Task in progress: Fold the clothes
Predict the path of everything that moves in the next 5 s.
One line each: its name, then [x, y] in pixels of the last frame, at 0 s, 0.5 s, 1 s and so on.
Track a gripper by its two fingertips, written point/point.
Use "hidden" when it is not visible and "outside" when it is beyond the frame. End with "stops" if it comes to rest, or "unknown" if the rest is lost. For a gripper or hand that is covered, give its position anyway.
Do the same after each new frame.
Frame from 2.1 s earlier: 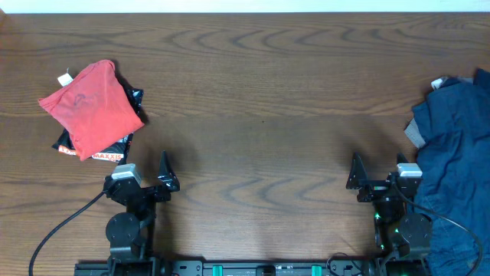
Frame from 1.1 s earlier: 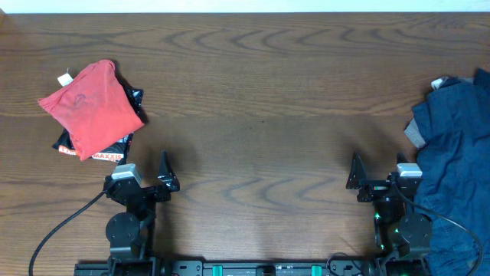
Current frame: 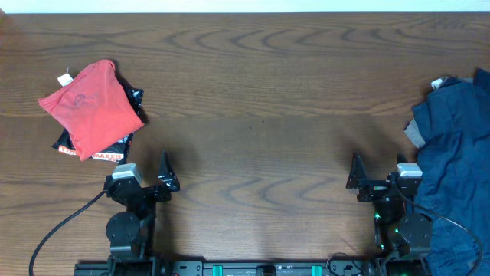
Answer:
navy blue shorts: [464, 176] [464, 176] [464, 176] [464, 176] [464, 176] [464, 176] [463, 173] [458, 152] [447, 122] [430, 143] [430, 143]
pile of navy and grey clothes: [469, 173] [469, 173] [469, 173] [469, 173] [469, 173] [469, 173] [468, 172] [457, 165] [435, 153] stops
robot's left gripper: [127, 161]/[164, 153] [127, 161]/[164, 153] [133, 160]/[170, 155] [142, 160]/[179, 156] [145, 161]/[181, 153] stops
robot's right gripper: [357, 152]/[397, 153] [357, 153]/[397, 153] [355, 157]/[396, 157] [367, 149]/[410, 154] [380, 142]/[421, 151] [412, 168]/[434, 179] [426, 174]/[428, 175] [435, 140]/[435, 140] [418, 115]/[435, 122] [376, 158]/[395, 166] [377, 185]/[390, 190]

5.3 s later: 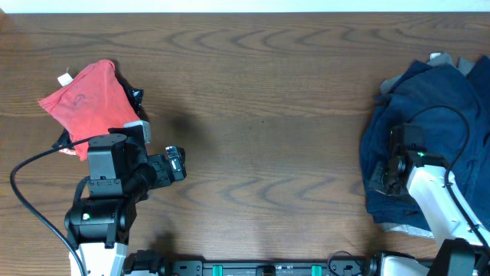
navy blue shorts: [430, 143] [430, 143] [431, 143] [425, 135] [414, 125] [371, 130] [350, 127] [346, 127] [346, 127] [337, 125] [245, 105]
pile of navy and grey clothes: [435, 153] [435, 153] [435, 153] [431, 150] [425, 147] stops
robot's left gripper: [147, 160]/[183, 152] [147, 160]/[183, 152] [147, 160]/[183, 152] [147, 160]/[183, 152] [146, 158]/[183, 150] [145, 151]/[182, 143] [154, 150]/[189, 144] [183, 160]/[213, 145] [223, 149]/[249, 134] [239, 122]/[240, 122] [148, 56]/[154, 47]
robot's right gripper: [387, 189]/[389, 189] [369, 181]/[385, 187] [376, 189]/[376, 189] [402, 144]/[402, 144] [394, 74]/[394, 74] [293, 79]/[293, 79] [252, 121]/[274, 111] [343, 118]/[386, 122] [363, 125]/[407, 134] [364, 128]/[407, 137] [374, 128]/[418, 139]

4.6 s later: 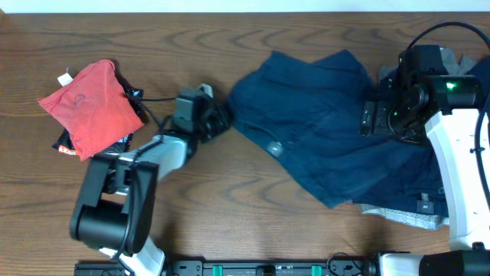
navy blue shorts: [334, 125] [213, 98] [208, 94] [208, 94] [212, 106] [217, 121] [222, 136] [222, 136] [233, 132] [271, 139] [272, 140]
pile of navy and grey clothes: [423, 146] [423, 146] [423, 145] [424, 144] [432, 147] [442, 151] [452, 155] stops
robot's left gripper: [227, 111]/[227, 111] [152, 82]/[167, 57] [180, 151]/[203, 133] [188, 163]/[210, 150] [181, 206]/[206, 191] [177, 195]/[205, 178] stops
robot's right gripper: [365, 128]/[408, 137] [374, 128]/[418, 140] [377, 125]/[382, 126] [367, 142]/[369, 142] [426, 169]/[428, 171] [383, 116]/[400, 126] [283, 93]/[304, 93] [269, 81]/[280, 83] [289, 86]/[289, 86] [345, 120]/[346, 120] [360, 87]/[376, 94]

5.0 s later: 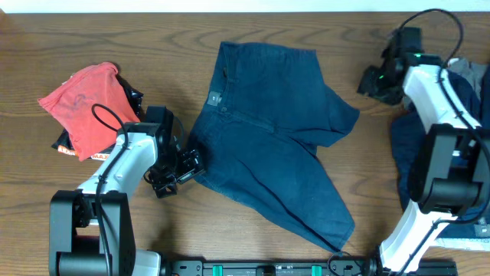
navy blue shorts: [272, 140] [272, 140] [275, 139] [282, 135] [289, 133] [289, 132] [292, 124] [292, 120] stops
robot's left gripper: [177, 192]/[205, 175] [177, 191]/[205, 174] [177, 191]/[205, 174] [177, 191]/[205, 174] [175, 193]/[205, 175] [175, 187]/[205, 170] [178, 184]/[207, 167] [184, 178]/[213, 160] [198, 167]/[221, 155] [204, 168]/[221, 160] [214, 162]/[215, 161]
robot's right gripper: [360, 87]/[376, 94] [328, 101]/[347, 102] [340, 101]/[340, 101] [378, 79]/[380, 79] [361, 116]/[377, 119] [314, 158]/[323, 158] [309, 122]/[314, 122] [309, 105]/[329, 105] [330, 125]/[372, 137] [326, 164]/[361, 187] [324, 196]/[352, 224]

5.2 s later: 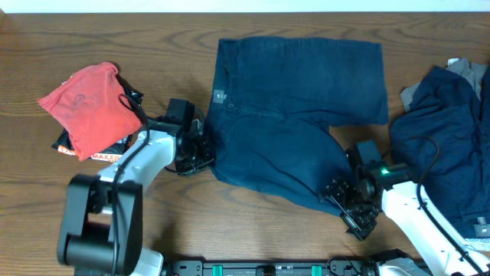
navy blue shorts: [292, 117] [283, 124] [270, 128] [262, 129] [256, 131] [258, 128] [268, 122] [259, 122] [251, 121] [248, 120] [259, 123]
robot's left gripper: [212, 165]/[213, 164] [203, 172]/[204, 172] [194, 186]/[195, 186] [182, 184]/[183, 184] [184, 190]/[185, 190] [185, 199]/[186, 199] [181, 163]/[182, 163] [177, 135]/[178, 134] [166, 127]/[172, 119] [161, 144]/[168, 130] [155, 123]/[171, 102]
robot's right gripper: [322, 200]/[347, 230] [328, 204]/[342, 230] [330, 205]/[338, 223] [331, 208]/[337, 220] [339, 209]/[339, 209] [377, 166]/[377, 166] [373, 100]/[373, 100] [337, 85]/[337, 85] [300, 69]/[314, 68] [307, 111]/[317, 111] [334, 139]/[336, 139]

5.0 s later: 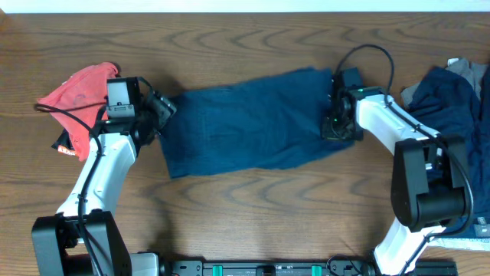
navy blue shorts: [259, 123] [266, 130] [266, 131] [269, 131] [263, 144] [262, 146] [262, 146] [263, 146] [265, 146] [268, 144] [270, 142]
robot's left gripper: [155, 123]/[171, 102] [176, 100]/[194, 86] [195, 97]/[204, 92] [203, 104]/[204, 103] [180, 146]/[181, 145] [164, 142]/[187, 127] [142, 162]/[172, 138] [168, 168]/[191, 151] [174, 181]/[196, 164] [176, 178]/[199, 160] [169, 172]/[197, 153]
robot's right gripper: [334, 139]/[336, 139] [344, 156]/[349, 157] [344, 156]/[349, 157] [348, 135]/[355, 138] [347, 139]/[354, 141] [347, 143]/[354, 145] [335, 96]/[344, 97] [312, 91]/[325, 89] [319, 97]/[319, 97] [338, 94]/[352, 98] [349, 78]/[371, 82]

